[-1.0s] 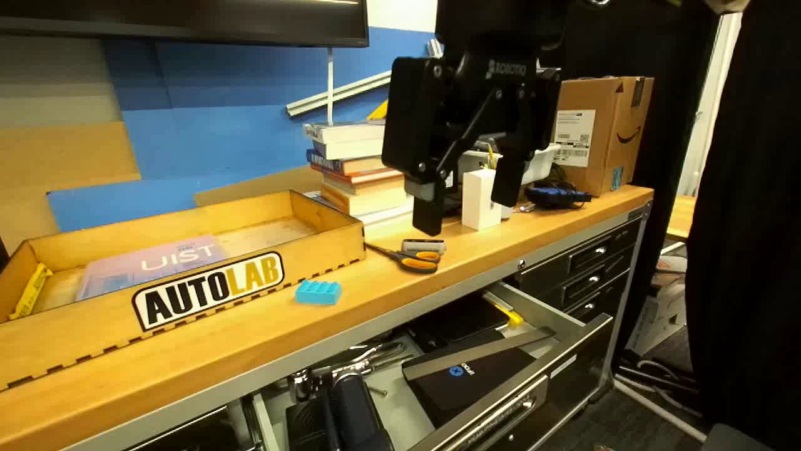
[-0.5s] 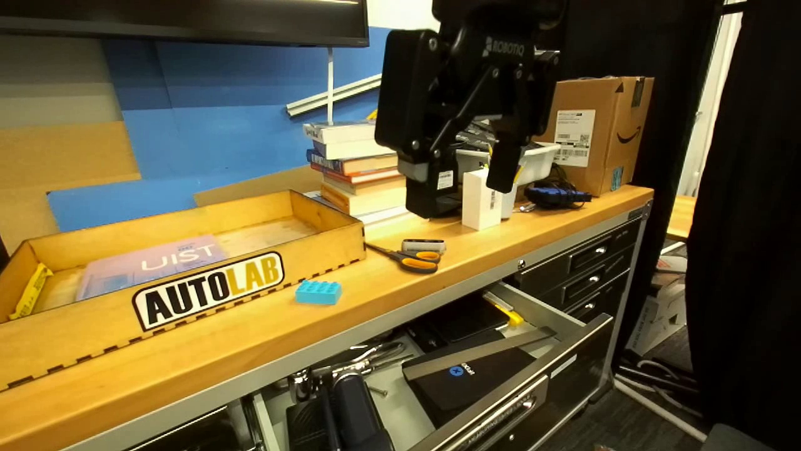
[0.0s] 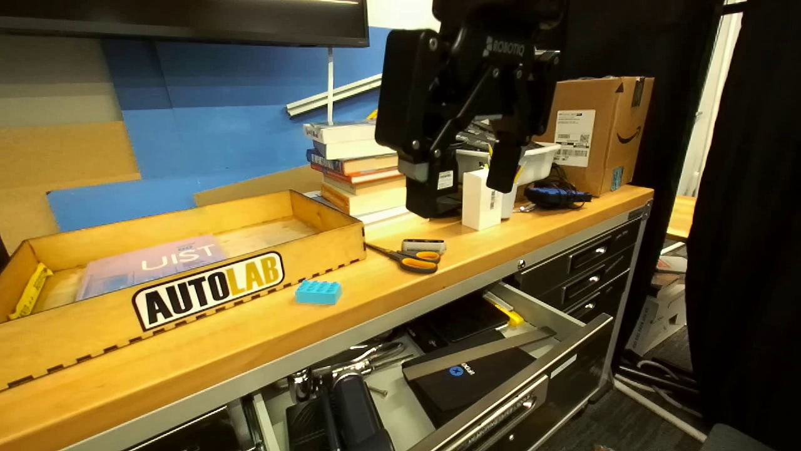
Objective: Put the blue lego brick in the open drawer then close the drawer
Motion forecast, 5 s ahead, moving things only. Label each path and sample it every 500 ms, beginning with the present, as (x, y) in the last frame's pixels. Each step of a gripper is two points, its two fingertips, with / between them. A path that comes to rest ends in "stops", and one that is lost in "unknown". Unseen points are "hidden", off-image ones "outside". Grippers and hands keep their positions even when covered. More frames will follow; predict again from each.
blue lego brick: (318, 292) (318, 292) (318, 292) (318, 292) (318, 292) (318, 292) (318, 292) (319, 293) (343, 305) (367, 317) (393, 329)
gripper: (495, 186)/(424, 208) (495, 186)/(424, 208) (458, 172)/(391, 195) (361, 188)/(300, 207) (325, 246)/(270, 266) (329, 277)/(277, 299) (341, 270)/(291, 291) (346, 277)/(295, 296) (327, 285)/(301, 292) (338, 292)/(316, 295) (409, 314)/(386, 315)

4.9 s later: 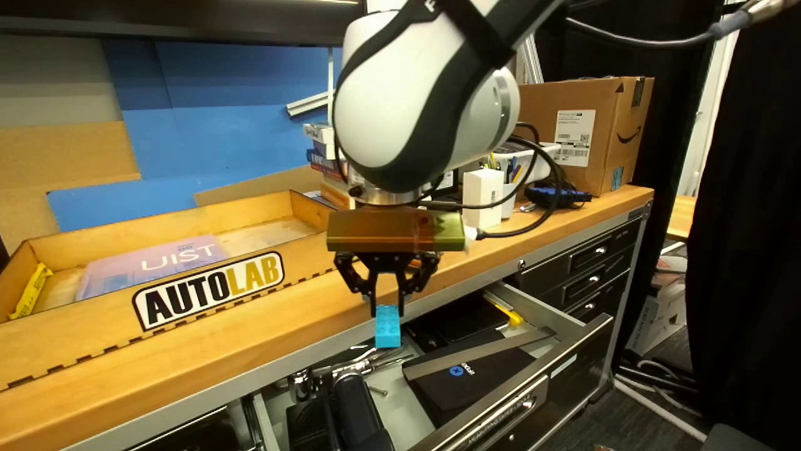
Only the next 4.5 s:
blue lego brick: (388, 327) (422, 342) (452, 355) (452, 355) hidden hidden hidden hidden hidden hidden
black metal tool drawer: (438, 380) (438, 380) (438, 380) (438, 380) (426, 378) (403, 376) (386, 372) (379, 365) stops
gripper: (397, 312)/(375, 313) (460, 308)/(433, 306) (484, 318)/(424, 312) (552, 407)/(472, 411) outside (497, 413)/(433, 405) (482, 371)/(428, 356) (477, 358)/(428, 341) (469, 357)/(419, 340) (443, 343)/(373, 337)

